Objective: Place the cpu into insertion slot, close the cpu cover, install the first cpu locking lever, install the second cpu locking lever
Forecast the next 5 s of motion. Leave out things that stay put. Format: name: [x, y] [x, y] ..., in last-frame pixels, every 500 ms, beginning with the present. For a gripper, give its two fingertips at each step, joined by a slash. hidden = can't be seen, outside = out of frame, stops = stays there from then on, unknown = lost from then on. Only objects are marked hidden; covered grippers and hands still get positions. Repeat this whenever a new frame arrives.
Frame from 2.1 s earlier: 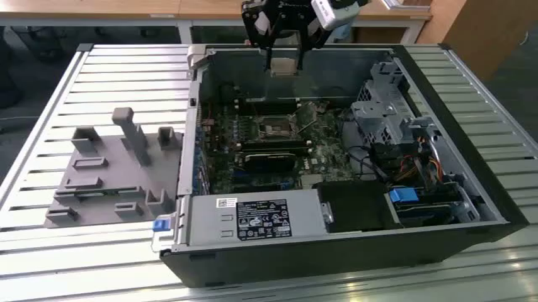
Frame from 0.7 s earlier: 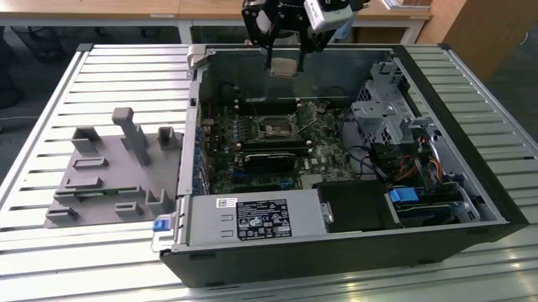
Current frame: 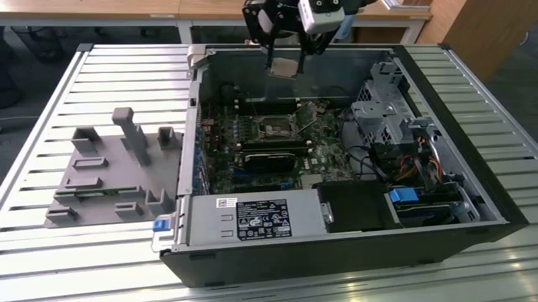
gripper: [297, 79]/[272, 74] [297, 80]/[273, 74] [298, 81]/[274, 74] [298, 82]/[275, 74] [298, 84]/[276, 74] [298, 85]/[277, 74] [298, 87]/[278, 75] [298, 90]/[280, 77] [297, 92]/[281, 78] stops

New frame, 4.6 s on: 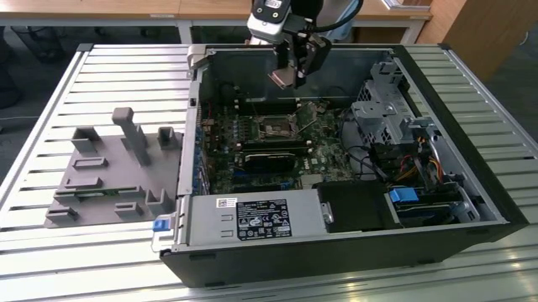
silver square CPU: [284, 77] [285, 78] [285, 79] [285, 81] [284, 82] [282, 82] [281, 84] [280, 86] [280, 88] stops
gripper: [297, 93]/[282, 79] [296, 95]/[283, 79] [296, 96]/[284, 80] [295, 98]/[285, 82] [294, 99]/[286, 83] [292, 100]/[285, 84] [290, 101]/[283, 85] [288, 103]/[282, 87] [287, 104]/[282, 88] [286, 107]/[282, 90] [286, 108]/[281, 92]

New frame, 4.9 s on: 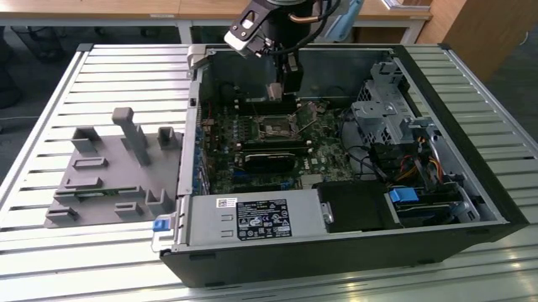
silver square CPU: [278, 91] [278, 93] [278, 95] [278, 98] [278, 100] [278, 104] [277, 106] [277, 108] [277, 110] stops
gripper: [286, 108]/[282, 92] [285, 110]/[281, 94] [284, 112]/[281, 96] [284, 115]/[280, 99] [283, 117]/[280, 101] [283, 120]/[280, 104] [283, 122]/[279, 106] [282, 123]/[279, 108] [282, 126]/[279, 110] stops

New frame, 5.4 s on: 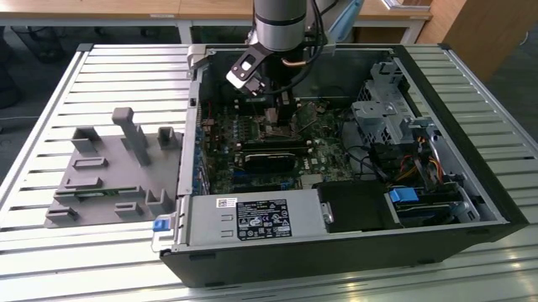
silver square CPU: [277, 115] [277, 118] [276, 120] [276, 121] [276, 122] stops
gripper: [281, 131]/[278, 116] [280, 134]/[277, 119] [280, 135]/[277, 120] [279, 136]/[277, 121] [279, 138]/[277, 123] [279, 139]/[277, 124] stops

